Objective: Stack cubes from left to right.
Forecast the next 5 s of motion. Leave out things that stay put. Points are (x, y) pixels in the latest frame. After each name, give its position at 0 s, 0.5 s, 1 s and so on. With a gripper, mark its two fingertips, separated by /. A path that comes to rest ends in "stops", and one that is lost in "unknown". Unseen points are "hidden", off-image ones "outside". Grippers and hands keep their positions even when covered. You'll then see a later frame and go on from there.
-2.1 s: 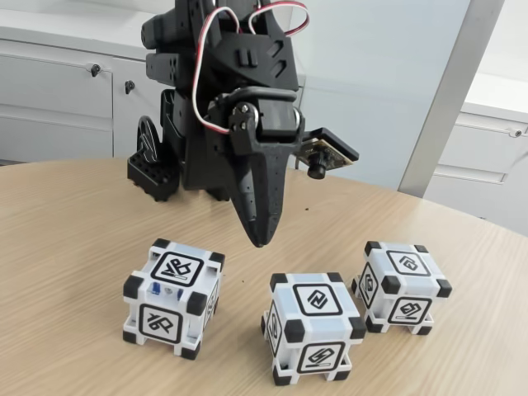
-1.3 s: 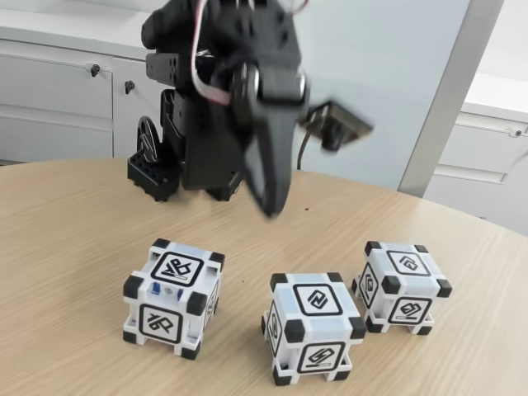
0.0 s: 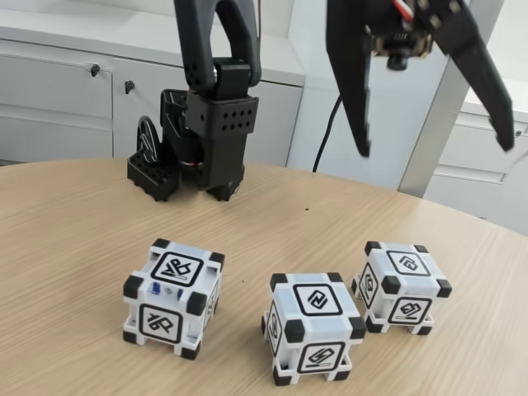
white marker cube with black corners: (400, 287) (400, 287) (400, 287) (393, 287) (407, 272) (408, 221) (331, 186) (248, 214) (182, 233) (180, 221) (170, 221)
black robot gripper: (365, 155)/(507, 148) (356, 199)/(487, 201) (348, 244)/(467, 253) (346, 266)/(443, 275) (363, 255)/(448, 264) (358, 204)/(462, 216) (287, 172)/(396, 187) (225, 200)/(300, 223) (176, 219)/(223, 249) (175, 209)/(219, 239) (164, 207)/(206, 241)

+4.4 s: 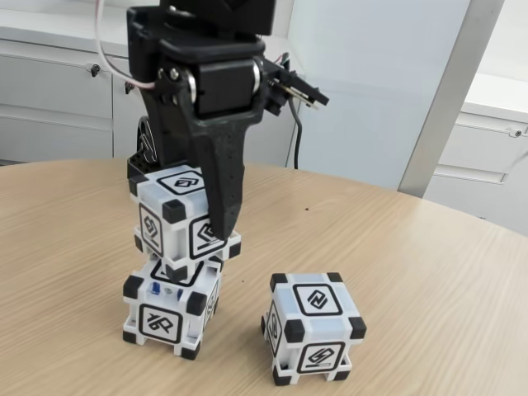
white marker cube with black corners: (183, 222) (169, 219) (172, 229) stops
white marker cube with black corners: (312, 327) (312, 327) (312, 327) (312, 327) (312, 327) (312, 327) (311, 325) (309, 312) (305, 276) (305, 222) (318, 97)
black robot gripper: (178, 210)/(223, 239) (164, 207)/(203, 239) (164, 207)/(216, 247) (167, 152)/(240, 161) (234, 125)/(325, 111) (325, 143)/(423, 134) (323, 254)/(392, 320) (290, 292)/(329, 356) (287, 261)/(320, 315) (289, 211)/(317, 252) (306, 88)/(335, 107)

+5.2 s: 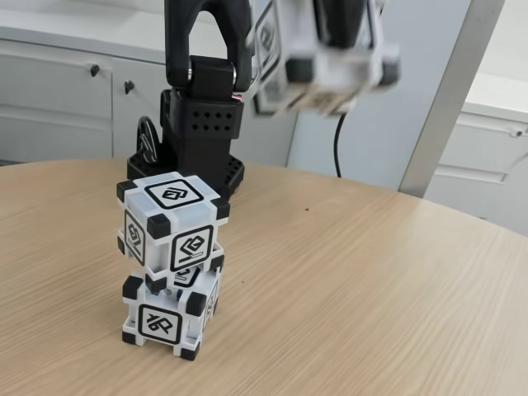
white marker cube with black corners: (323, 47) (209, 70) (192, 104) (196, 131) (190, 143) (178, 156) (177, 159) stops
black robot gripper: (313, 40)/(342, 49) (204, 76)/(206, 96) (185, 111)/(189, 135) (187, 139)/(197, 164) (182, 144)/(191, 166) (171, 144)/(179, 163) (171, 144)/(187, 160) (172, 114)/(191, 111) (174, 77)/(194, 49) (221, 47)/(237, 8) outside

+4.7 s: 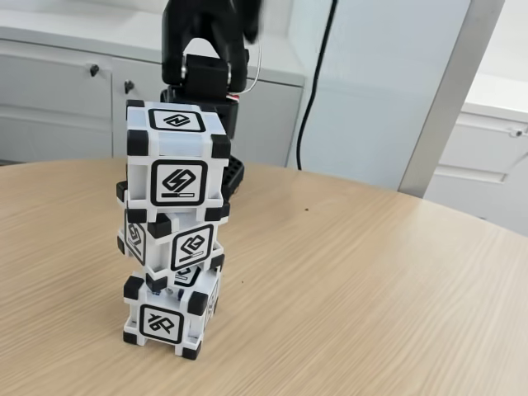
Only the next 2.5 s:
black robot gripper: (251, 41)/(269, 0) outside outside outside (243, 249)/(248, 252) (243, 248)/(248, 252)

